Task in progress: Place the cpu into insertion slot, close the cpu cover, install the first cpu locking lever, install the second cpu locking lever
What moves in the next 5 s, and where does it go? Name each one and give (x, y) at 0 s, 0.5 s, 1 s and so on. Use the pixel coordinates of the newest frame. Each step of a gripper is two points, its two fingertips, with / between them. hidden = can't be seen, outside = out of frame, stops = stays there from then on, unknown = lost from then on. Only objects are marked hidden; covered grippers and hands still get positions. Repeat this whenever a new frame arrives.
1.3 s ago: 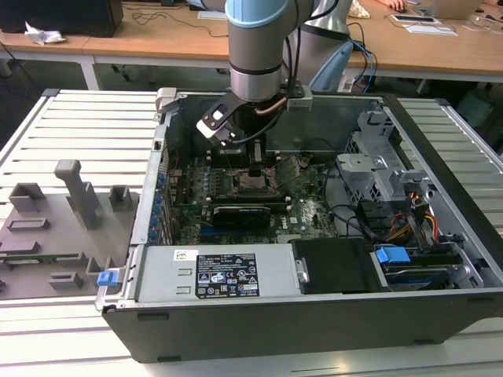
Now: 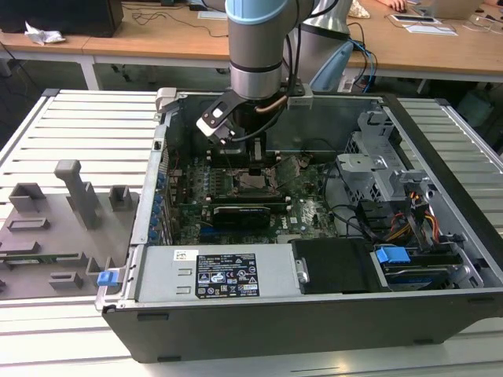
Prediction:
gripper: (254, 174)/(254, 174) (254, 174)/(254, 174) (254, 173)/(254, 173) (255, 170)/(255, 170) (257, 167)/(257, 167) (264, 167)/(264, 167) (265, 159)/(265, 159) (274, 159)/(274, 158) (286, 159)/(286, 159) (293, 161)/(293, 160) (301, 162)/(301, 161)

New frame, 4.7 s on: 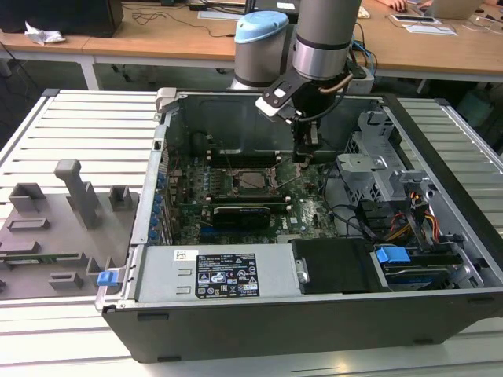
metal CPU socket cover: (287, 171) (287, 171) (286, 171) (286, 171) (286, 171) (284, 171) (282, 170) (280, 169) (278, 169) stops
gripper: (297, 161)/(297, 161) (303, 162)/(303, 161) (307, 163)/(307, 162) (309, 164)/(309, 164) (305, 166)/(305, 166) (302, 166)/(302, 166) (296, 166)/(296, 166) (295, 166)/(295, 166) (294, 166)/(294, 166) stops

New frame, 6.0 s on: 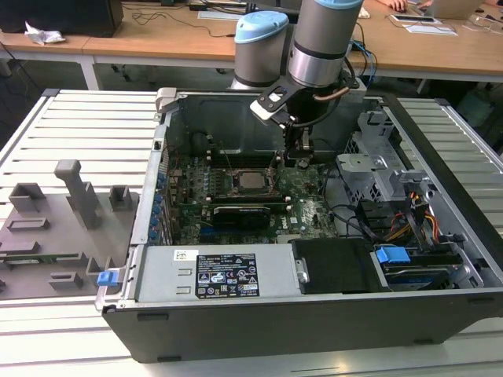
metal CPU socket cover: (273, 167) (273, 167) (273, 167) (272, 167) (272, 167) (272, 167) (272, 167) (271, 167) (270, 168) (266, 171) (263, 174)

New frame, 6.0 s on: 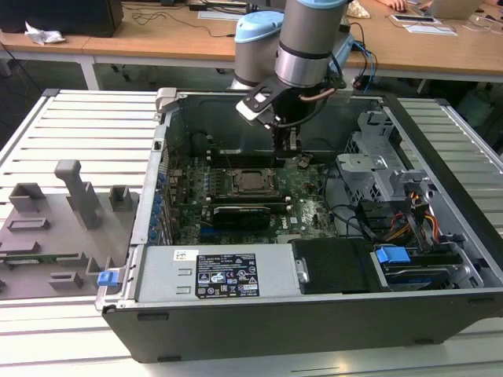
gripper: (277, 166)/(277, 166) (274, 167)/(274, 167) (267, 170)/(267, 169) (256, 172)/(256, 171) (248, 174)/(247, 174) (243, 178)/(243, 177) (242, 181)/(242, 180) (244, 181)/(244, 181) (246, 179)/(246, 178) (249, 179)/(249, 178) (252, 179)/(252, 178)

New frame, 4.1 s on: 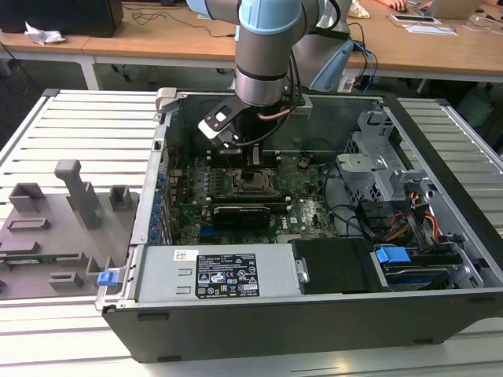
gripper: (246, 179)/(246, 178) (249, 179)/(249, 178) (253, 179)/(252, 178) (253, 178)/(253, 177) (253, 176)/(253, 176) (253, 175)/(253, 175) (254, 173)/(254, 173) (254, 166)/(254, 165) (256, 157)/(256, 157) stops

